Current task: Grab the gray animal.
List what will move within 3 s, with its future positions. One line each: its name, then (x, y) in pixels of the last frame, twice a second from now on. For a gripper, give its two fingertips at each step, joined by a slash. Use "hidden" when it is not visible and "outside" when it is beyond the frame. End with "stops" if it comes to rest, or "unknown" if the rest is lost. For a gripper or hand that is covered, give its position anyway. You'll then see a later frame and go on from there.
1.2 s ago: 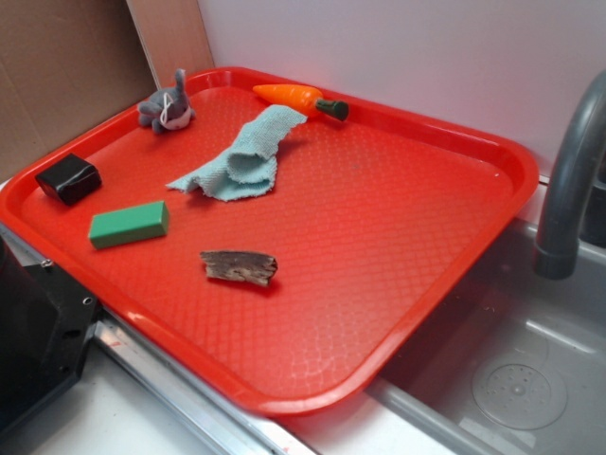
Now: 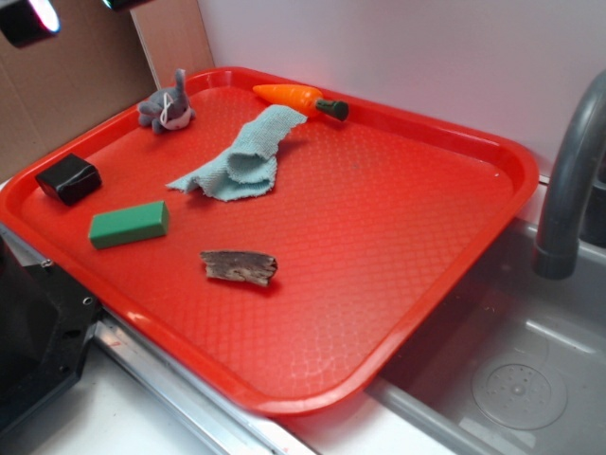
gray plush animal: (168, 107) (168, 107) (168, 108) (170, 110) (168, 104) (159, 77) (154, 41)
robot's right gripper: (59, 42)/(137, 14) (105, 76)/(168, 40) (142, 105)/(193, 73) (148, 128)/(196, 101) (152, 130)/(189, 110) (155, 93)/(199, 80) (163, 43)/(213, 39)

